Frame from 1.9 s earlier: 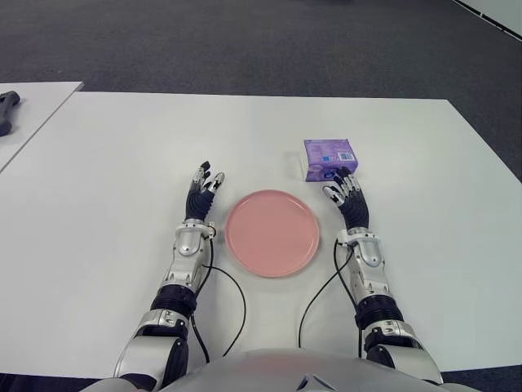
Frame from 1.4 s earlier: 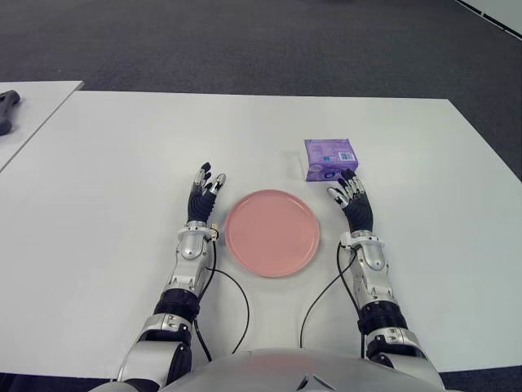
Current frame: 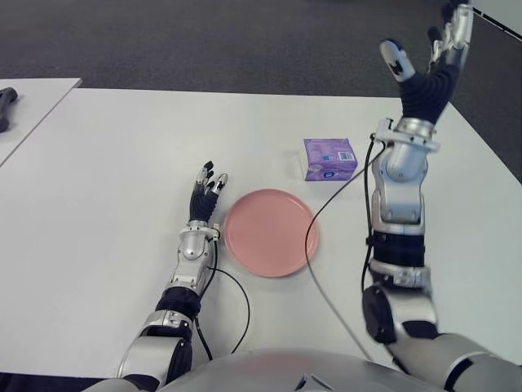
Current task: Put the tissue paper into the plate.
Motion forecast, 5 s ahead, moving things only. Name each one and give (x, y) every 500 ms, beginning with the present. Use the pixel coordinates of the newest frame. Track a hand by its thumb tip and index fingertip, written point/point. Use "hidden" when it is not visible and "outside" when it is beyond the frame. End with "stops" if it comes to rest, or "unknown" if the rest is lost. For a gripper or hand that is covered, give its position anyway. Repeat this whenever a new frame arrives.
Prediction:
right robot hand: (387, 42)/(455, 2) (320, 46)/(365, 0) (298, 77)/(324, 33) (298, 111)/(312, 73) (309, 131)/(320, 96) (315, 132)/(326, 100) (321, 136)/(333, 105) (317, 139)/(329, 109) (309, 148)/(320, 120) (300, 155)/(309, 127) (297, 158)/(306, 130)

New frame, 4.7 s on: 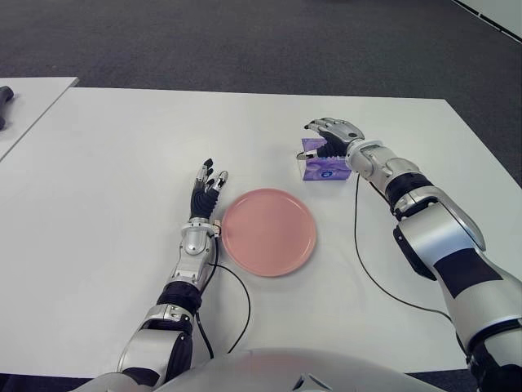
right robot hand: (297, 156)/(305, 127) (298, 160)/(306, 132) (299, 165)/(307, 136) (309, 169)/(318, 141) (313, 170)/(325, 143) (314, 170)/(326, 144) (313, 171)/(325, 145) (311, 174)/(322, 146) (309, 178)/(319, 147) (309, 184)/(318, 149) (311, 187)/(317, 150)

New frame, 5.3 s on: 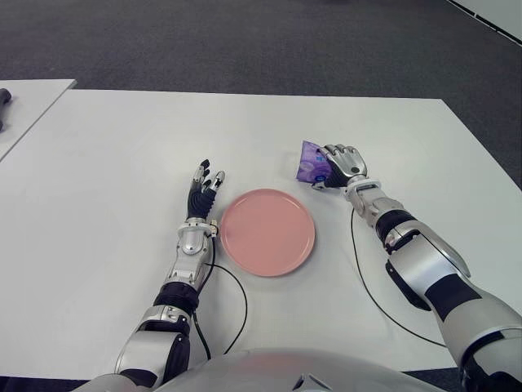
purple tissue pack: (323, 165) (322, 167) (320, 167) (319, 167) (318, 167) (317, 167) (316, 163) (313, 152) (308, 136) (286, 133) (270, 157)
right robot hand: (312, 186)/(317, 150) (316, 186)/(318, 151) (312, 184)/(318, 152) (309, 182)/(317, 152) (307, 181)/(318, 152) (305, 180)/(319, 151) (302, 175)/(321, 146) (298, 163)/(321, 133) (294, 149)/(319, 117) (275, 152)/(296, 111) (265, 179)/(275, 135)

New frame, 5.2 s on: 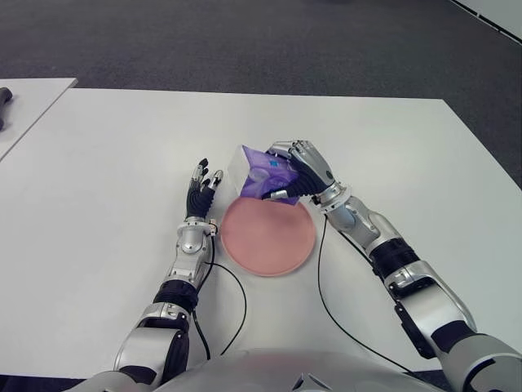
purple tissue pack: (266, 174) (268, 191) (271, 209) (271, 210) (274, 215) (278, 220) stops
right robot hand: (263, 197)/(268, 152) (266, 213)/(265, 170) (270, 229)/(262, 188) (269, 230)/(260, 188) (271, 232)/(255, 186) (275, 231)/(250, 181) (276, 226)/(253, 175) (281, 207)/(261, 154) (298, 136)/(294, 72) (311, 122)/(320, 69) (352, 100)/(367, 72)

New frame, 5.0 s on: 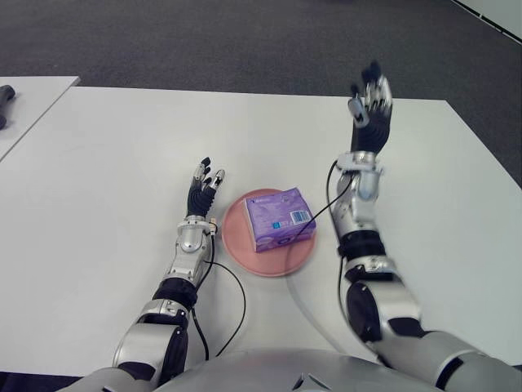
left robot hand: (223, 171)/(203, 163) (219, 171)/(198, 165) (219, 171)/(200, 165) (220, 172)/(200, 165) (220, 173)/(201, 166) (220, 172)/(200, 166) (218, 172)/(198, 166) (217, 172)/(196, 166) (212, 172)/(192, 164) (205, 171)/(184, 163) (201, 171)/(179, 163)
right robot hand: (352, 100)/(367, 72) (356, 136)/(361, 127) (353, 133)/(358, 124) (352, 133)/(357, 124) (351, 133)/(356, 123) (350, 133)/(355, 123) (350, 133)/(355, 123) (349, 134)/(354, 123) (347, 134)/(353, 123) (342, 143)/(349, 132) (326, 180)/(334, 168)

